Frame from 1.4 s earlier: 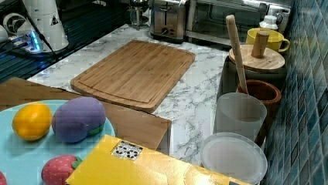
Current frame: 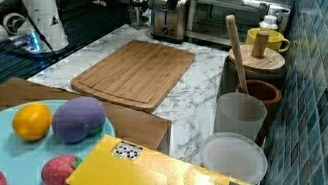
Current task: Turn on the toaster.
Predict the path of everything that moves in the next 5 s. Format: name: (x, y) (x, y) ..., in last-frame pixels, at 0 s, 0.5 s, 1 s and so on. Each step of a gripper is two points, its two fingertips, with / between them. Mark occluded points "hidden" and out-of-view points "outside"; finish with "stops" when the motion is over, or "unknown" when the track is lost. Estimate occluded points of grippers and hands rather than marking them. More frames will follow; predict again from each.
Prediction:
black toaster lever: (165, 9) (165, 9) (165, 9) (165, 9) (165, 9) (165, 9) (165, 9) (165, 9) (165, 11) (165, 15) (165, 20)
robot gripper: (171, 9)/(174, 9) (160, 12)/(163, 12) (154, 14)/(157, 14) outside outside outside outside outside (161, 6)/(164, 6) (161, 12)/(164, 12) (160, 18)/(164, 18)

